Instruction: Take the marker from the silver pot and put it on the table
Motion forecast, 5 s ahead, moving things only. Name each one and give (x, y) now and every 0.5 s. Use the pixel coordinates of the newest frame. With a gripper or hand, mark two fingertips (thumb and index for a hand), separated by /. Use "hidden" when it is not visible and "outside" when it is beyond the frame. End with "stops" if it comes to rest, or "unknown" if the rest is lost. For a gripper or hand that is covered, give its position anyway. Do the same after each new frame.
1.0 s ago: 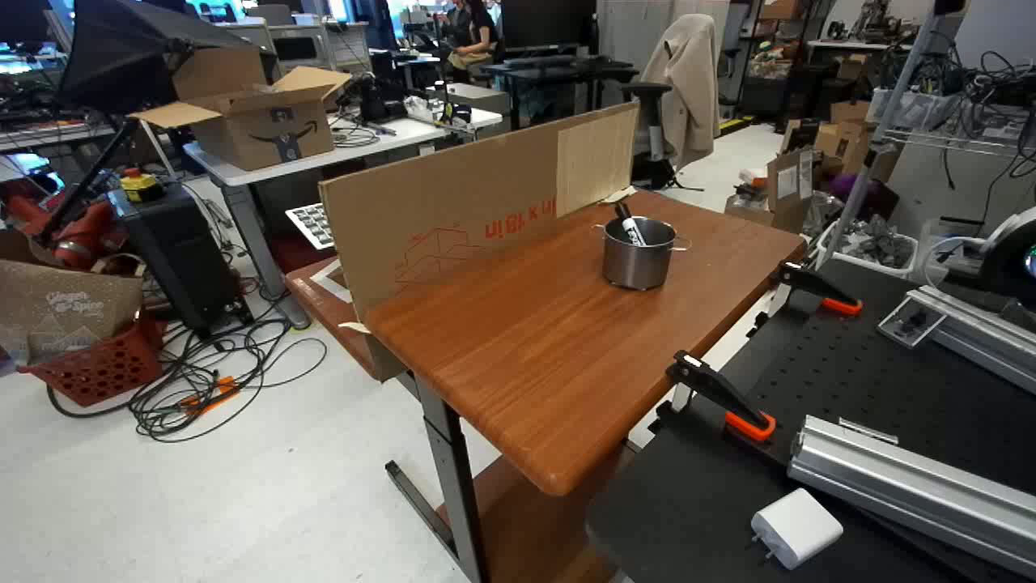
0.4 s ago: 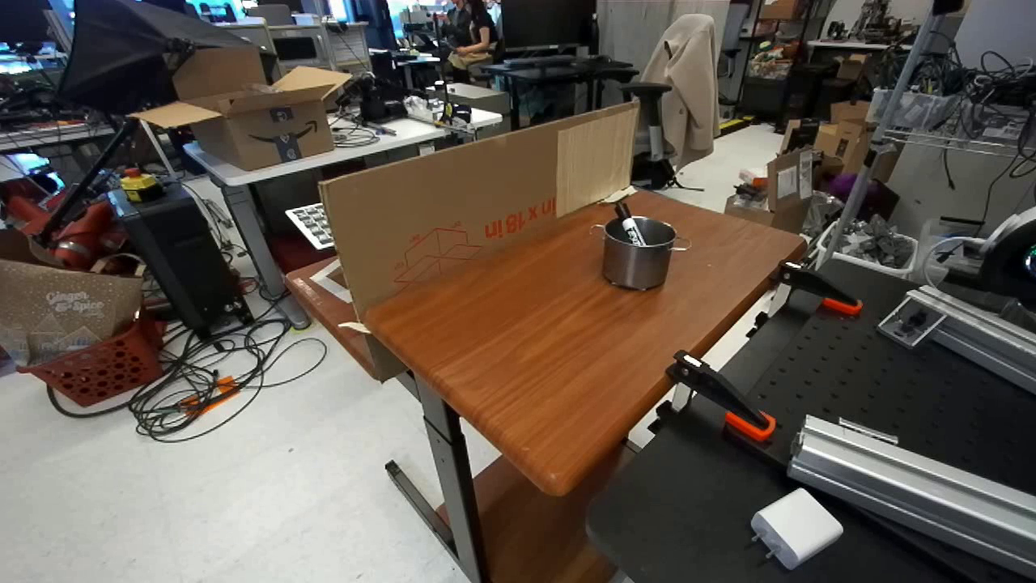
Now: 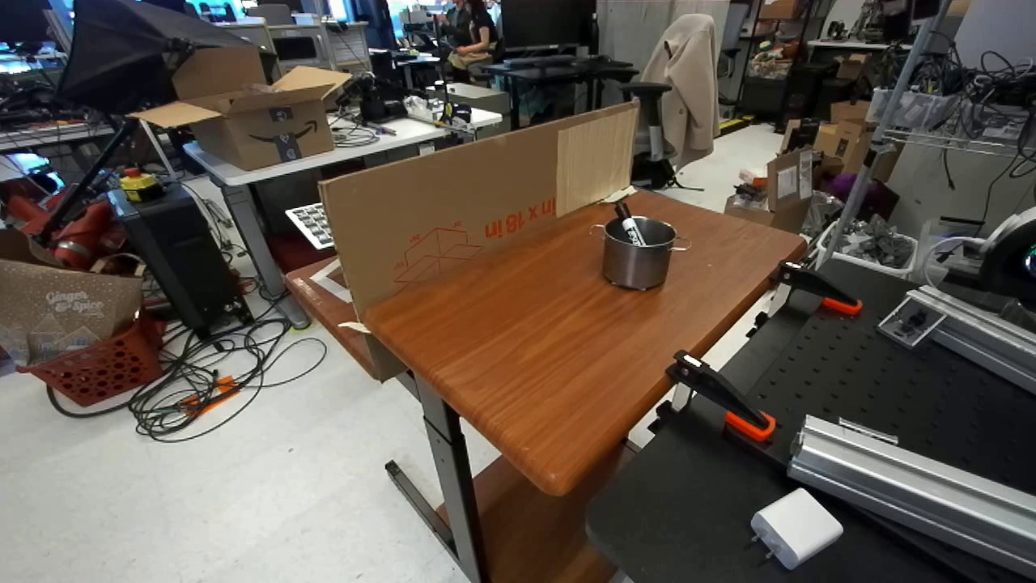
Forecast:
black and white marker: (635, 240) (635, 240) (635, 240) (635, 240) (635, 240) (636, 240) (636, 237) (633, 230) (632, 202) (638, 179) (614, 198)
gripper: (926, 15)/(900, 36) (794, 83)/(752, 98) (719, 141)/(669, 160) (674, 179)/(624, 197) (652, 198)/(606, 214) (634, 210)/(617, 216) (631, 208)/(621, 211) (628, 198)/(617, 202) (633, 157)/(622, 160) (645, 134)/(633, 136) (634, 154)/(622, 156)

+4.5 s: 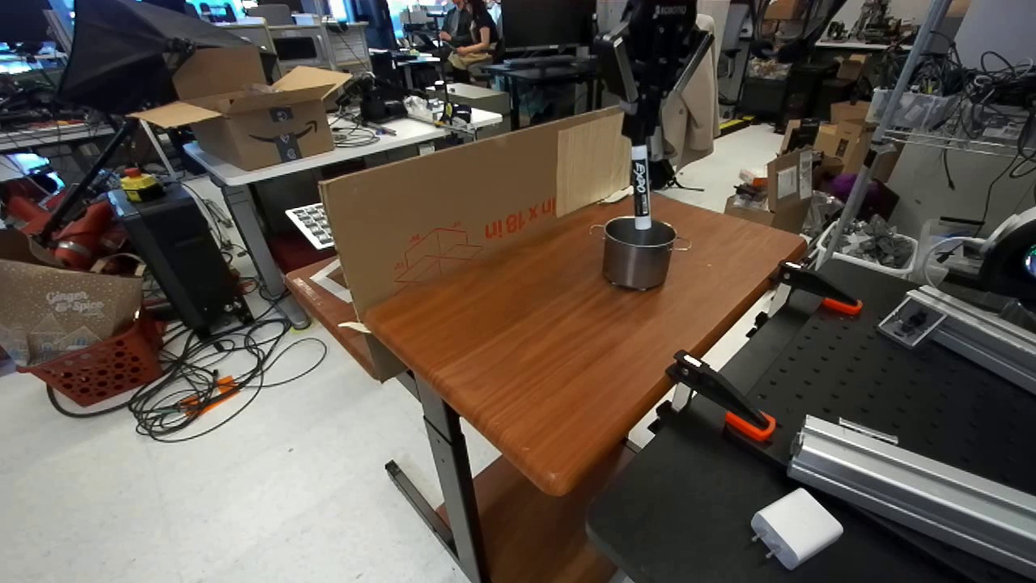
black and white marker: (639, 178) (615, 197) (591, 215) (567, 241) (556, 267) (546, 280) (541, 285) (539, 290) (532, 294) stops
operator's hand: outside outside outside (1024, 143)/(996, 159) (1015, 170)/(982, 193) (1007, 201)/(971, 228) (1004, 225)/(967, 252) (1004, 234)/(967, 259) (1004, 232)/(968, 257) (1011, 198)/(977, 223) (1020, 162)/(987, 185)
gripper: (645, 133)/(633, 135) (636, 153)/(625, 156) (596, 167)/(584, 170) (563, 199)/(551, 202) (550, 233)/(538, 236) (538, 241)/(526, 244) (531, 254)/(519, 258) (530, 269)/(518, 273) (533, 269)/(509, 277) (546, 251)/(491, 269) (548, 212)/(490, 230)

